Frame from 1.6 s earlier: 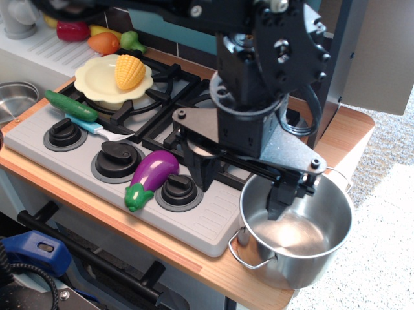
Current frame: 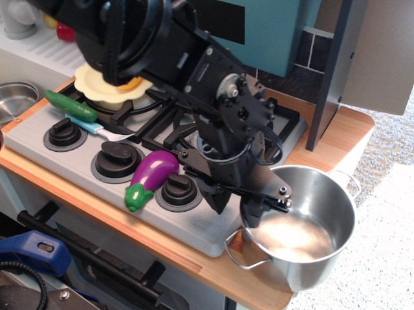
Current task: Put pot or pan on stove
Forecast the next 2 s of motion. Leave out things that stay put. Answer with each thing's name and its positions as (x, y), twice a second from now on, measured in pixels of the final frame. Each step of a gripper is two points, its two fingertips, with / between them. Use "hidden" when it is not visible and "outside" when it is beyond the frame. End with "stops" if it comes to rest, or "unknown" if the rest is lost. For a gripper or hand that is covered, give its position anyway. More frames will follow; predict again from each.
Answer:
steel pot: (295, 226) (278, 187) (260, 149) (227, 118) (210, 98)
black robot gripper: (219, 213)/(252, 227) (214, 170)/(234, 178) (208, 128)/(215, 130) (186, 97)/(192, 98) (179, 78)/(184, 80)

